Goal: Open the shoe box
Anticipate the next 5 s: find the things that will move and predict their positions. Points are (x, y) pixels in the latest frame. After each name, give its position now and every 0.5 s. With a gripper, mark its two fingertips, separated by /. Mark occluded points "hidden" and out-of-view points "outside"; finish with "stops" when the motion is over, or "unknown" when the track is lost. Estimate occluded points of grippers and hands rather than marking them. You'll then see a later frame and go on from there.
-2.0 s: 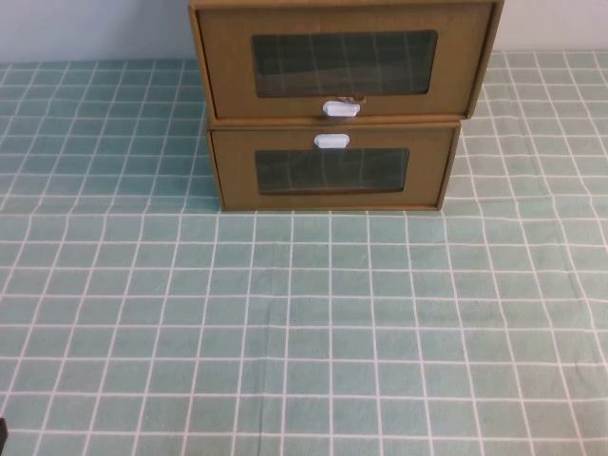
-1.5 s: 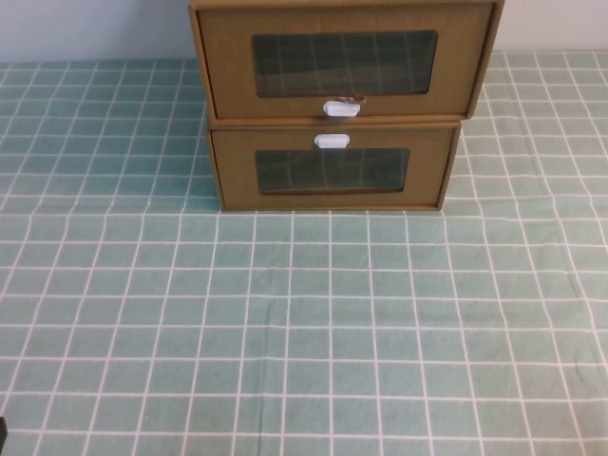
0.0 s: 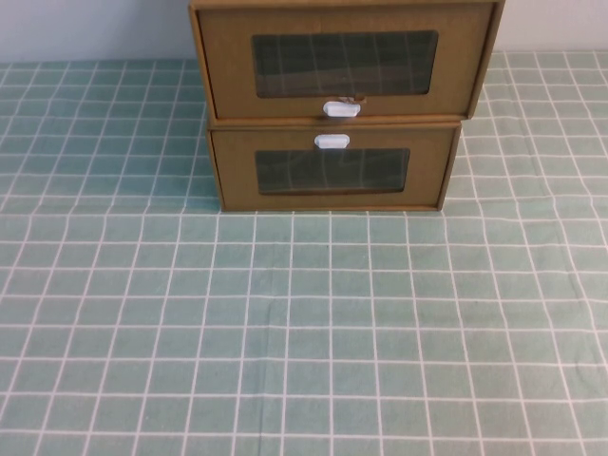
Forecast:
brown cardboard shoe box drawer with window: (344, 63) (344, 63) (344, 63) (344, 63) (345, 66) (349, 76) stops
left gripper: outside outside outside outside outside (243, 9)/(235, 3) (237, 10)/(230, 4) (233, 11)/(226, 5) stops
right gripper: outside outside outside outside (505, 127)/(507, 147) (394, 114)/(392, 142) (362, 97)/(356, 127) (353, 118)/(346, 141) (347, 110)/(342, 134) (343, 104)/(339, 127) (341, 113)/(339, 128)

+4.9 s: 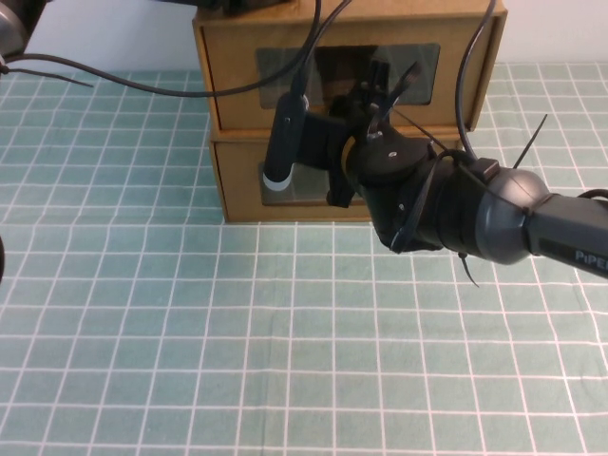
brown cardboard shoe box drawer with window: (347, 74) (346, 84) (346, 116) (346, 133) stops
right gripper: (342, 107)/(340, 123) (339, 134)/(335, 148) (342, 204)/(336, 218) (355, 259)/(343, 281) (313, 250)/(298, 268) (439, 186)/(428, 200) outside outside outside outside outside

